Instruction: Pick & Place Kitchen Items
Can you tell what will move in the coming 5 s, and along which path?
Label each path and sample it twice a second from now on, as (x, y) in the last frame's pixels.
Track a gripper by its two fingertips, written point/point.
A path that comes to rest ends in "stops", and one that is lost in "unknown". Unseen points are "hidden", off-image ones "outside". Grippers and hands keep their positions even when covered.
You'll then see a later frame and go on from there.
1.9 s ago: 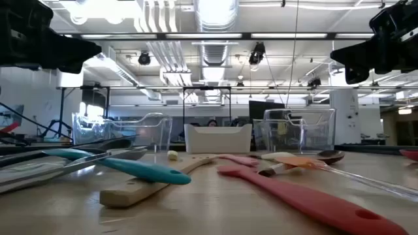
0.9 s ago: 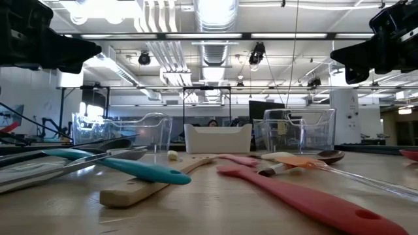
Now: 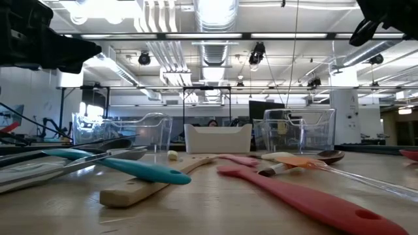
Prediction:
robot's right gripper: outside outside outside (371, 18)/(371, 18) outside outside outside outside outside outside outside

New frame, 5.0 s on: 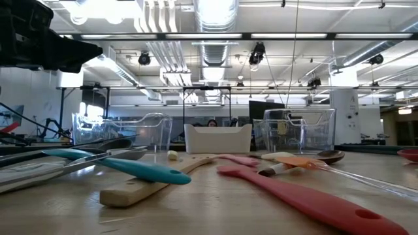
thin metal utensil: hidden hidden hidden hidden (292, 72) (250, 87) (223, 101) (219, 114) (215, 128) hidden hidden
robot's right gripper: outside outside outside (359, 79)/(360, 80) (268, 67)/(269, 67) (226, 74)/(227, 74) (215, 97)/(216, 97) (216, 117)/(217, 117) (216, 132)/(217, 132) (217, 139)/(217, 139) (214, 139)/(217, 139)

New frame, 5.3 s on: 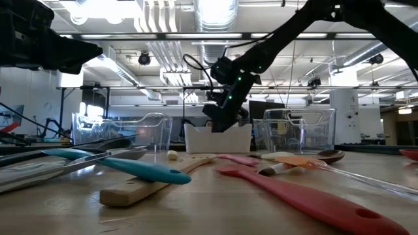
red silicone spoon: (413, 155) (413, 155) (413, 155) (413, 155) (413, 155) (413, 155) (413, 155) (413, 155) (412, 155) (408, 152) (402, 124)
robot's right gripper: (212, 133)/(218, 132) (216, 110)/(221, 110) (233, 71)/(236, 73) (272, 23)/(275, 26) (336, 31)/(339, 33) (410, 71)/(415, 72) outside outside outside outside outside

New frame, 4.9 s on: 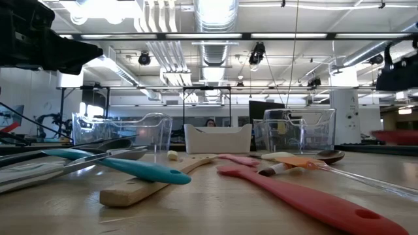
red silicone spoon: (405, 138) (388, 70) (340, 54) (291, 58) (279, 84) (279, 108) (287, 121) (294, 133) (296, 136) stops
robot's right gripper: outside (376, 72)/(379, 72) (316, 50)/(318, 50) (279, 56)/(281, 56) (268, 82)/(269, 82) (267, 106)/(269, 106) (274, 118)/(275, 118) (283, 132)/(284, 132) (283, 136)/(284, 136) (272, 131)/(282, 131) (273, 120)/(283, 120)

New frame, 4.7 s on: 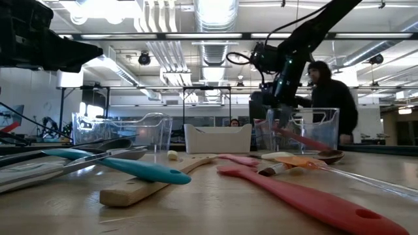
robot's right gripper: (268, 127)/(279, 127) (276, 112)/(285, 110) (268, 70)/(276, 71) (275, 23)/(280, 29) outside outside outside/(415, 47) outside (401, 86)/(360, 88) outside/(382, 116) outside

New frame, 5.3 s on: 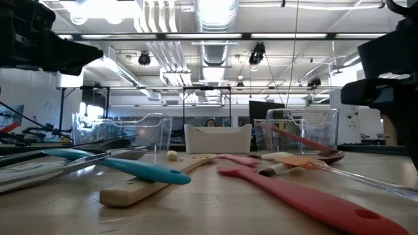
orange spatula with clear handle: (346, 175) (346, 175) (344, 178) (387, 172) (388, 173) (388, 173) (388, 173) (388, 173) (372, 175) stops
dark wooden spoon: (302, 163) (302, 163) (300, 163) (330, 170) (330, 170) (330, 170) (330, 170) (330, 170) (326, 169) stops
green silicone utensil: hidden hidden (410, 190) hidden hidden hidden (413, 170) (413, 170) (408, 174) stops
robot's right gripper: outside outside outside outside outside outside outside/(387, 167) outside/(391, 183) outside/(406, 182) outside (384, 87)/(399, 105)

